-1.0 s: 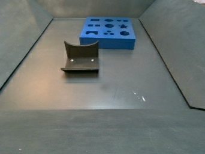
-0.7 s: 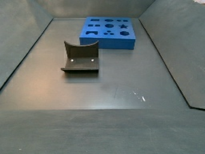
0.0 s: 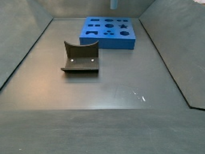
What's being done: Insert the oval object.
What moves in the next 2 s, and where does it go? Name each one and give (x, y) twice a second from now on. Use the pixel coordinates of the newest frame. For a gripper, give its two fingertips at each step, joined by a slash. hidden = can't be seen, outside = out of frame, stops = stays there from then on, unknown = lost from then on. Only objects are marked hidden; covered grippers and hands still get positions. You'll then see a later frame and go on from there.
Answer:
light blue oval peg: (114, 1) (115, 5) (115, 8) (111, 10) (110, 14)
robot gripper: outside (117, 2)/(113, 1) (116, 5)/(114, 3) (110, 8)/(112, 5) (108, 14)/(112, 11)

